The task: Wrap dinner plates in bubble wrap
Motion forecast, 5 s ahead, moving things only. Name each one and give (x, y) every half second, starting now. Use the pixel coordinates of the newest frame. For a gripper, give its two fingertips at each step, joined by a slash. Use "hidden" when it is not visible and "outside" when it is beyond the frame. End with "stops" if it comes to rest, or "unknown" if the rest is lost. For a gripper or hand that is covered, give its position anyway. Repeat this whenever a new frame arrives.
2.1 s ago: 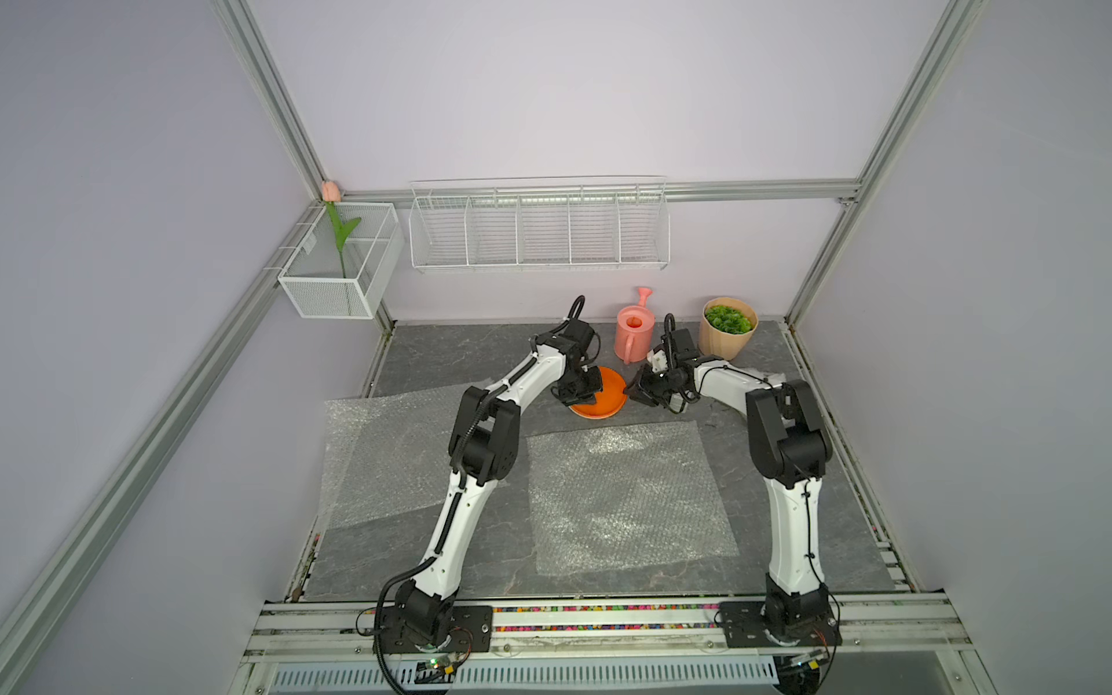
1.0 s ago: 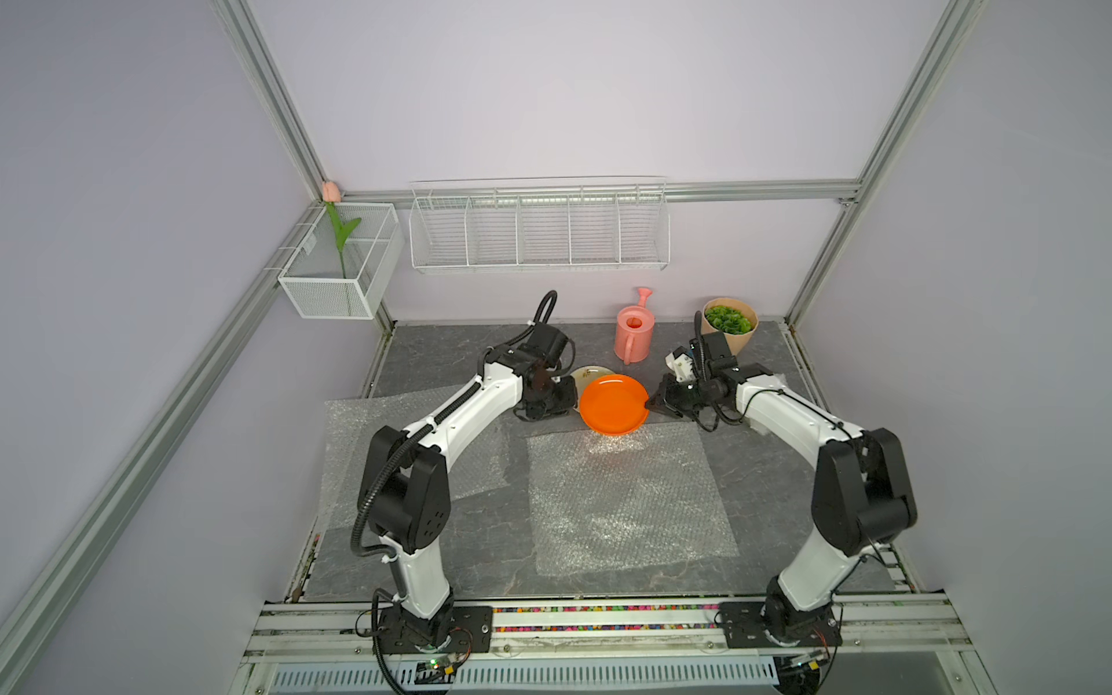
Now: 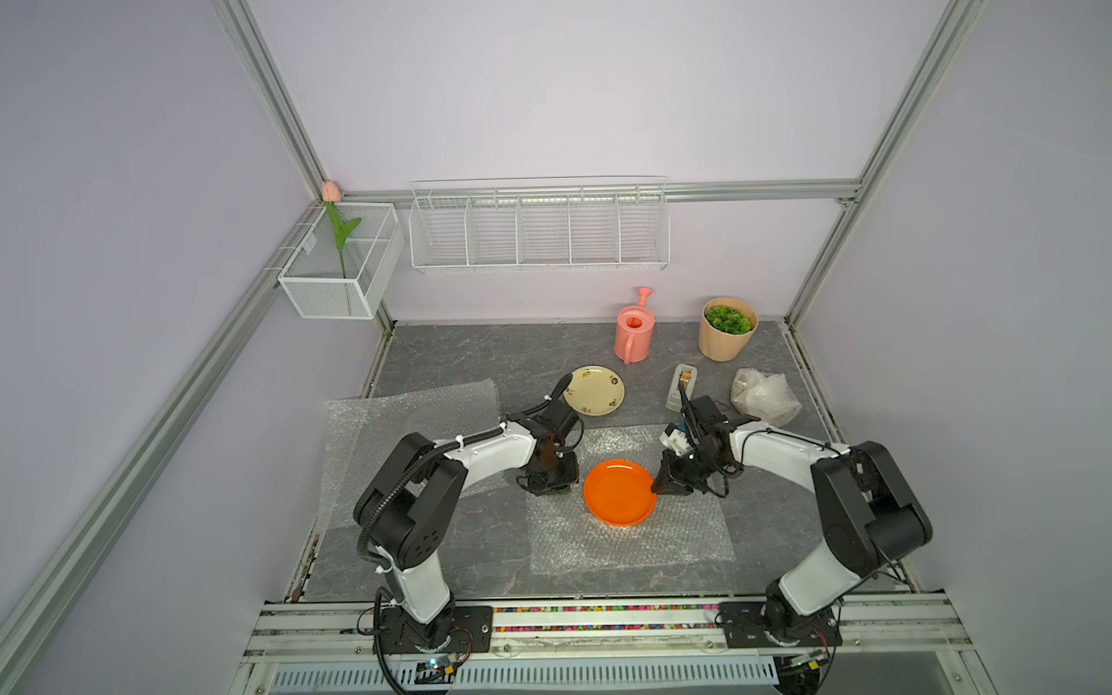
orange plate: (620, 493) (607, 493) (601, 492) (601, 492) (602, 492) (603, 492) (603, 488) (603, 479) stops
clear bubble wrap sheet: (624, 499) (613, 500) (607, 499) (606, 499) (604, 494) (611, 489) (616, 481) (615, 474) stops
robot's left gripper: (566, 491)/(570, 490) (542, 487)/(547, 486) (544, 518)/(548, 517) (528, 533)/(531, 532) (512, 506)/(515, 505) (539, 488)/(541, 488) (592, 501)/(593, 501) stops
robot's right gripper: (652, 490)/(656, 491) (634, 489)/(648, 487) (615, 565)/(615, 542) (619, 576)/(616, 558) (606, 554)/(606, 551) (600, 504)/(600, 502) (599, 499)/(601, 498) (614, 484)/(626, 480) (638, 546)/(661, 523) (659, 511)/(661, 509) (680, 510)/(682, 510)

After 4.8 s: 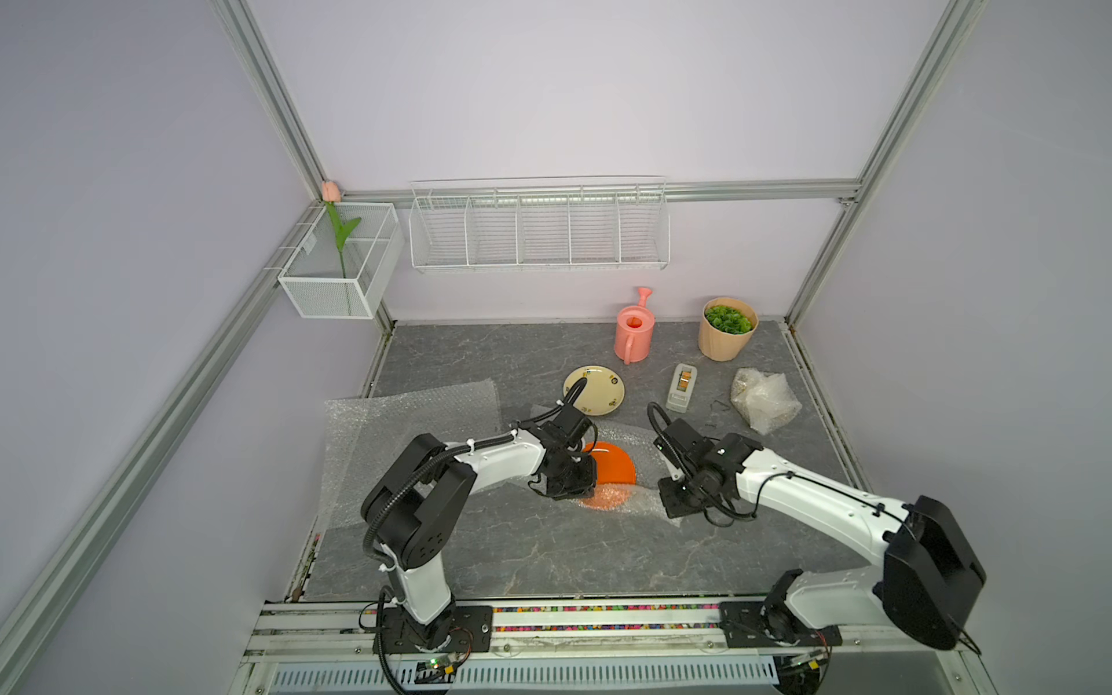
clear bubble wrap sheet: (612, 469) (613, 471) (615, 471) (612, 469) (604, 467) (592, 466) (587, 464) stops
robot's right gripper: (672, 505)/(674, 505) (681, 511)/(690, 512) (688, 506)/(721, 518) (695, 513)/(700, 518) (661, 483)/(663, 483) (601, 494)/(603, 495) (590, 497)/(592, 497) (592, 496)/(597, 498) (611, 496)/(614, 496) (612, 499)/(614, 500) (632, 457)/(647, 465)

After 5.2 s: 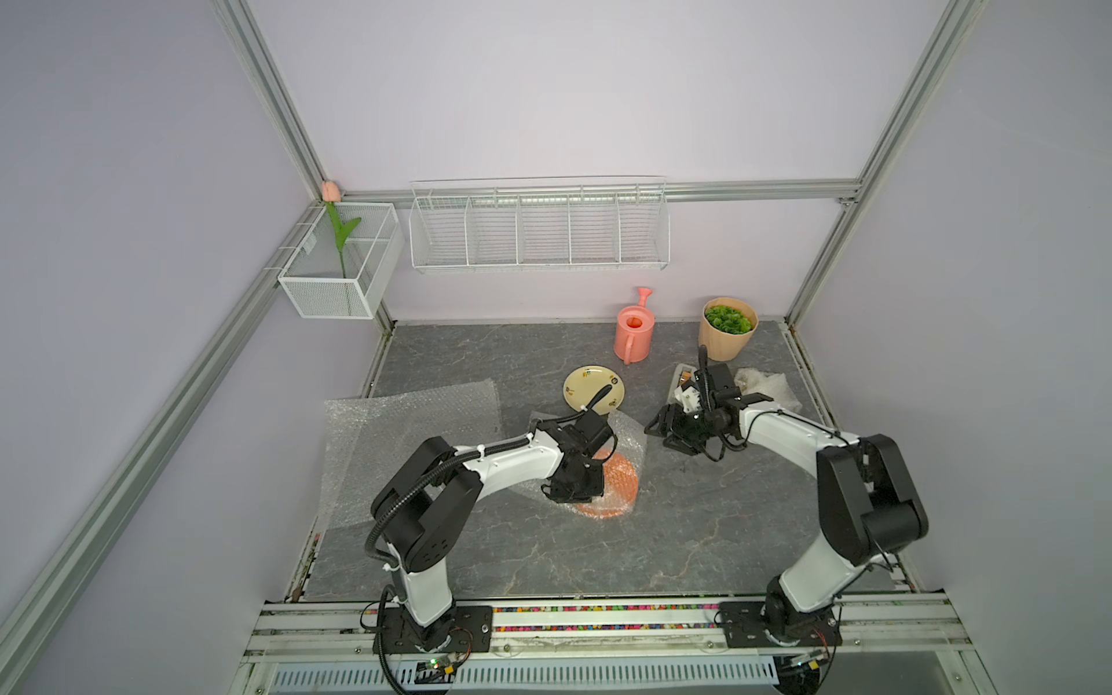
clear bubble wrap sheet: (582, 464) (582, 464) (590, 465) (598, 485) stops
robot's right gripper: (645, 432)/(663, 444) (637, 435)/(641, 438) (646, 434)/(647, 435) (605, 502)/(606, 502) (600, 506)/(602, 506) (594, 499)/(596, 500) (594, 499)/(595, 500) (594, 496)/(600, 498) (654, 437)/(673, 448) (660, 440)/(662, 443) (624, 452)/(625, 453)

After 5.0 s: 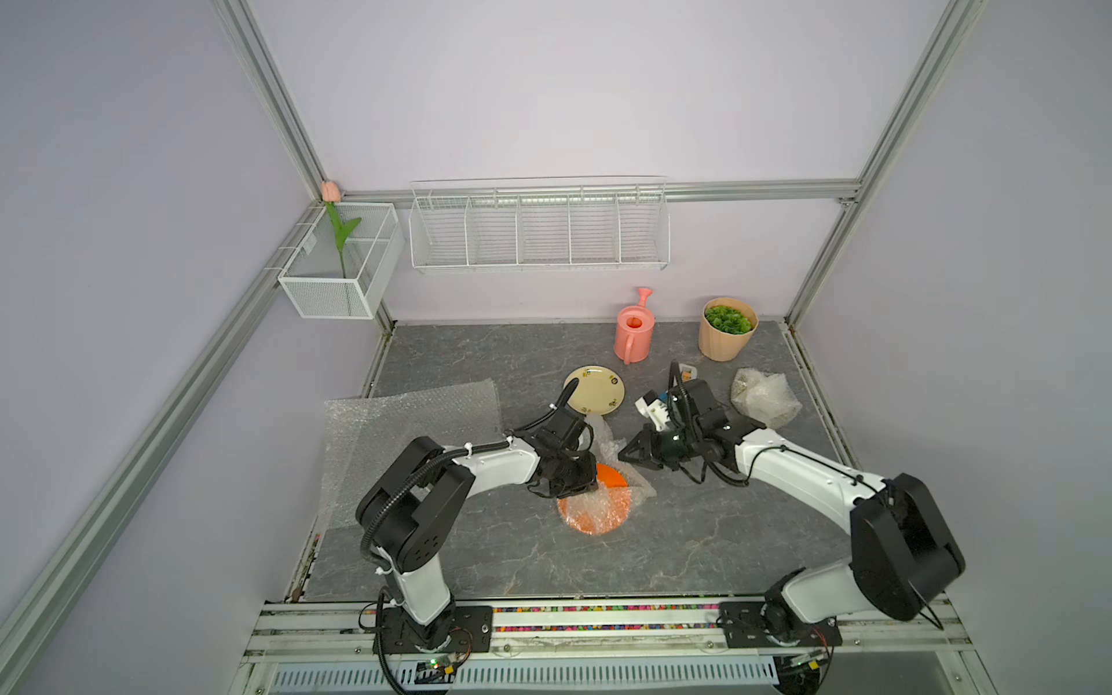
orange plate: (594, 499) (592, 500) (582, 504) (579, 506) (579, 506) (579, 512) (577, 515) (576, 517) (573, 518) stops
clear bubble wrap sheet: (601, 481) (590, 490) (579, 495) (577, 501) (578, 504) (577, 509) (577, 513) (576, 515) (573, 516) (564, 512) (563, 512)
robot's left gripper: (596, 488)/(597, 488) (595, 489)/(596, 489) (564, 491)/(565, 490) (571, 481)/(587, 477) (549, 508)/(551, 508) (553, 505)/(554, 505) (589, 491)/(590, 491) (575, 513)/(576, 513) (575, 513)/(576, 512) (527, 501)/(538, 496) (531, 469)/(551, 463)
robot's right gripper: (619, 456)/(620, 457) (581, 519)/(582, 520) (573, 526)/(574, 527) (573, 526)/(574, 527) (579, 526)/(584, 527) (586, 540)/(587, 540) (581, 539)/(582, 540) (592, 530)/(601, 532) (579, 520)/(582, 521) stops

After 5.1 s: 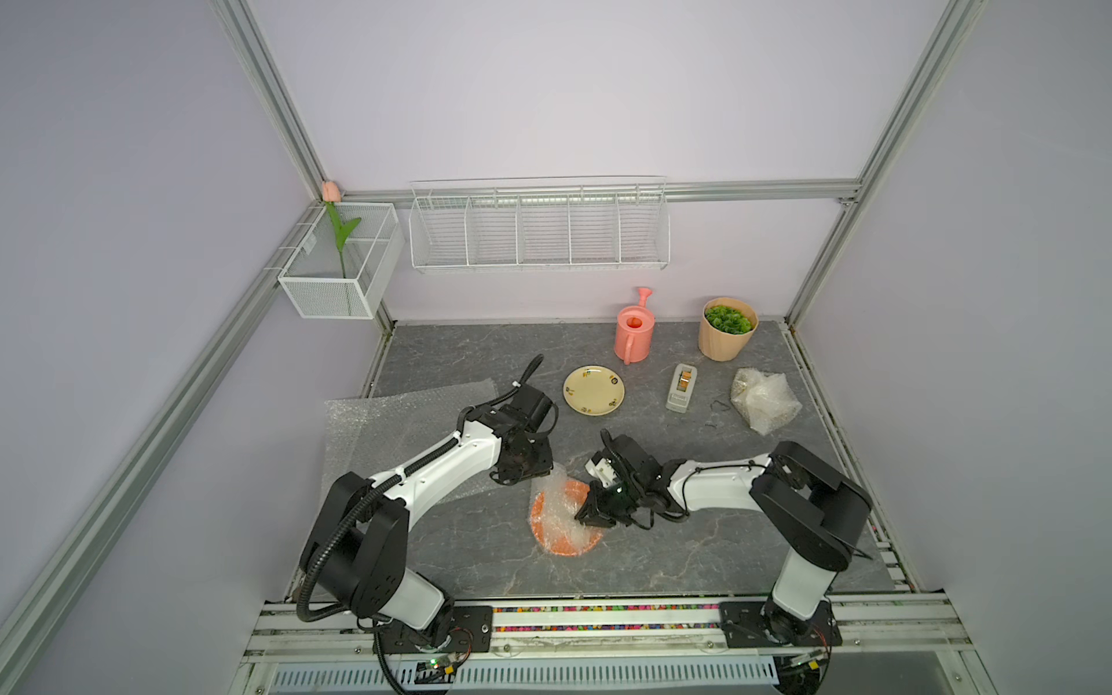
orange plate: (566, 518) (563, 518) (561, 499) (565, 493) (570, 493) (572, 495) stops
clear bubble wrap sheet: (563, 513) (559, 509) (559, 489) (566, 492) (572, 493) (577, 495) stops
robot's left gripper: (531, 473)/(546, 469) (528, 450)/(529, 450) (560, 425)/(561, 425) (568, 503)/(569, 502) (571, 513)/(572, 512) (572, 513)/(573, 513) (574, 513)/(575, 512) (576, 515)/(577, 514) (577, 513)/(578, 513) (553, 510)/(560, 508) (591, 509)/(597, 507)
robot's right gripper: (575, 521)/(577, 522) (572, 521)/(574, 522) (568, 501)/(569, 502) (570, 498)/(572, 499) (585, 494)/(587, 496) (580, 465)/(600, 471) (595, 480)/(596, 480) (607, 513)/(610, 514) (594, 488)/(601, 489) (591, 511)/(592, 511) (590, 512)/(592, 513)

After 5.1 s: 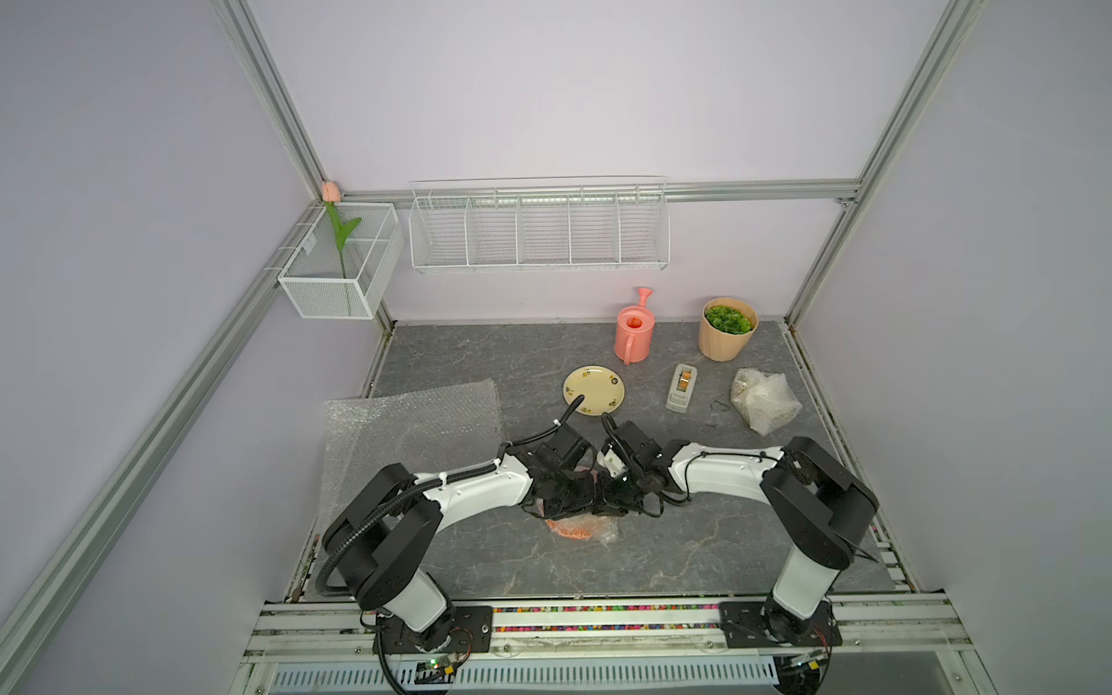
robot's left gripper: (591, 509)/(593, 508) (585, 517)/(586, 516) (590, 517)/(591, 517) (590, 517)/(591, 517) (590, 517)/(591, 517) (588, 518)/(589, 518) (587, 520)/(587, 520) (582, 524)/(583, 523) stops
robot's right gripper: (590, 512)/(592, 513) (590, 512)/(592, 512) (629, 438)/(639, 443) (693, 394)/(702, 408) (682, 387)/(686, 397) (677, 386)/(679, 391) (678, 386)/(678, 387) (672, 404)/(672, 406) (660, 454)/(661, 455) (642, 482)/(647, 491) (671, 415)/(682, 433)

